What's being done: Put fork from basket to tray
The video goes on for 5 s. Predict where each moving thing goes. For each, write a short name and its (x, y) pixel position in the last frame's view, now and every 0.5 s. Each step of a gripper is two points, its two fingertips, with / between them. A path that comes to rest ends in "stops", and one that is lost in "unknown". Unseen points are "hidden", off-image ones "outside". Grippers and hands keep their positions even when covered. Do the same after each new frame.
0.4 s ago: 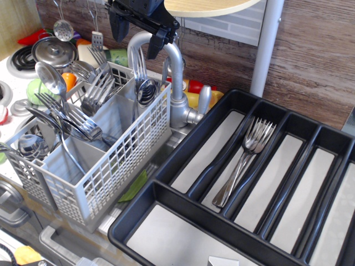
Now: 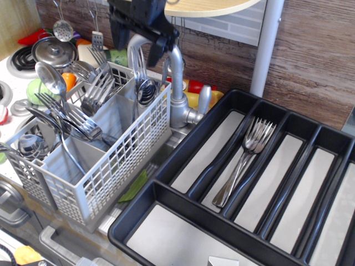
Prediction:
silver fork: (135, 108) (136, 110) (137, 112) (133, 113) (121, 107) (102, 52) (152, 57) (214, 100) (225, 120) (220, 140) (220, 144)
black robot gripper: (119, 50)/(151, 66) (126, 58)/(149, 69) (133, 66)/(148, 71) (139, 71)/(145, 72) (137, 63)/(143, 64) outside outside (251, 48)/(258, 53) (247, 63)/(255, 67) (238, 88)/(245, 92) (234, 94)/(241, 98)

